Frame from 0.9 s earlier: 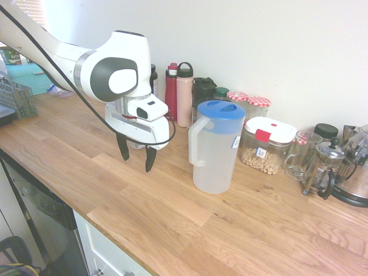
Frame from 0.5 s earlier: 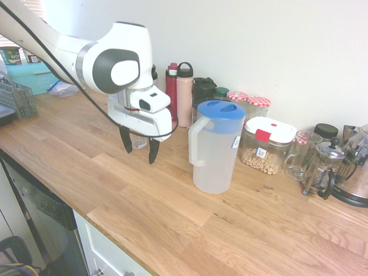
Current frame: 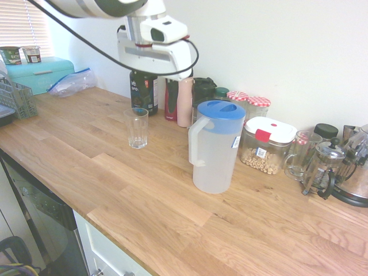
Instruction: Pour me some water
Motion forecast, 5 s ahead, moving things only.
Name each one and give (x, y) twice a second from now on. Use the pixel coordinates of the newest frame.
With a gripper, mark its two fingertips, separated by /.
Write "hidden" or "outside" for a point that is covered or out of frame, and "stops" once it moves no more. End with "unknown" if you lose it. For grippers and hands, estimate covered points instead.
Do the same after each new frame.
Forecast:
translucent pitcher with blue lid: (217, 146) (217, 146) (217, 146) (217, 146) (217, 146) (216, 145) (214, 144) (211, 124) (178, 91) (157, 96) (150, 112)
gripper: (175, 107)/(153, 99) (214, 110)/(188, 98) (214, 130)/(189, 117) (212, 141)/(188, 128) (209, 139)/(191, 130) (203, 140)/(195, 135) (201, 137)/(199, 136) (202, 111)/(199, 110) (171, 71)/(168, 71) (157, 81)/(154, 81) (154, 90)/(152, 91)

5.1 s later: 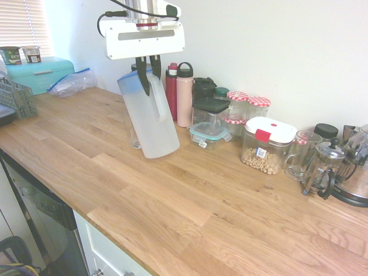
translucent pitcher with blue lid: (149, 114) (158, 117) (166, 120) (168, 117) (166, 115) (166, 115) (172, 106) (189, 96) (199, 97) (213, 106) (218, 129)
gripper: (155, 91)/(152, 92) (161, 95)/(159, 95) (164, 93)/(162, 94) (165, 88)/(163, 89) (163, 86)/(161, 88) (163, 86)/(161, 87) (163, 69)/(160, 71) (184, 53)/(181, 54) (200, 82)/(197, 82) (208, 96)/(205, 95) (206, 119)/(203, 118)

